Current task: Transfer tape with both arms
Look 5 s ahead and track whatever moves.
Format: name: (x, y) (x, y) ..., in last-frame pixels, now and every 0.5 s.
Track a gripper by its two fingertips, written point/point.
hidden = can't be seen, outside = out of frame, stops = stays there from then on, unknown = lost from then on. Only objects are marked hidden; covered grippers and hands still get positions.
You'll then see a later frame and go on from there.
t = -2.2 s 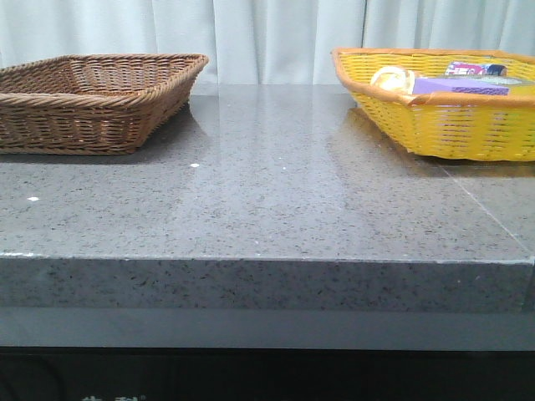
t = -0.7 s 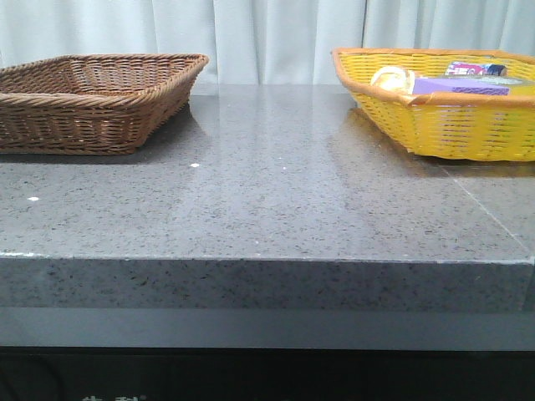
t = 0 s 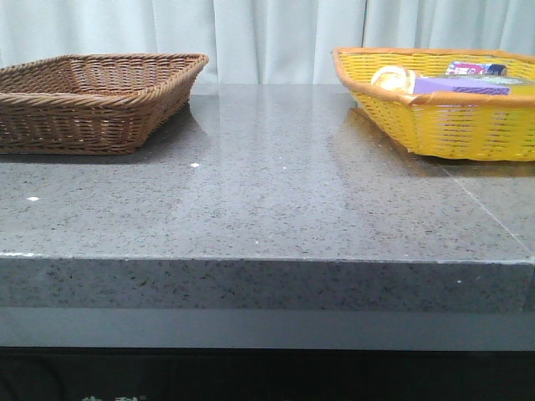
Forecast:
yellow tape roll: (488, 98) (488, 98) (488, 98) (488, 98) (488, 98) (489, 93) (490, 74) hidden (247, 38) (251, 86) (257, 144)
robot's right gripper: outside outside outside outside (500, 57)/outside (494, 104)/(527, 107) (513, 71)/(532, 72) outside (282, 15)/(301, 16) (277, 126)/(294, 121) (257, 89)/(288, 82)

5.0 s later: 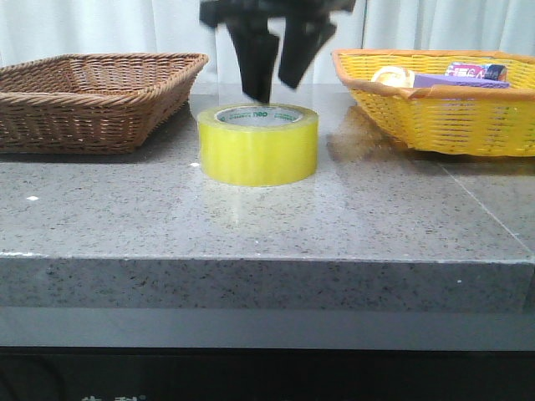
yellow tape roll: (257, 145) (257, 145) (257, 145) (257, 145) (257, 145) (257, 145) (257, 145) (257, 145) (256, 145) (254, 145) (269, 85)
robot's left gripper: outside outside outside outside outside outside outside (238, 45)/(257, 57) (263, 128)/(278, 149) (261, 156)/(268, 168) (279, 111)/(285, 117)
robot's right gripper: (256, 89)/(288, 82) outside outside outside outside stops

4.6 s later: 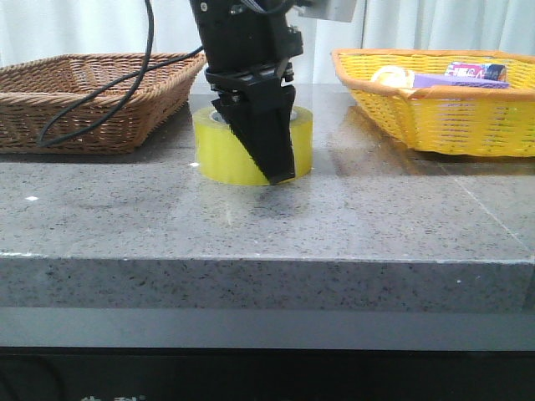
yellow tape roll: (253, 145) (271, 72) (174, 39) (94, 26) (93, 85) (103, 92) stops
robot's left gripper: (261, 158)/(267, 167) (284, 89)/(291, 95) (213, 16)/(225, 19) (116, 19)/(128, 22) (115, 84)/(138, 90) (107, 61)/(139, 67) outside outside outside outside outside

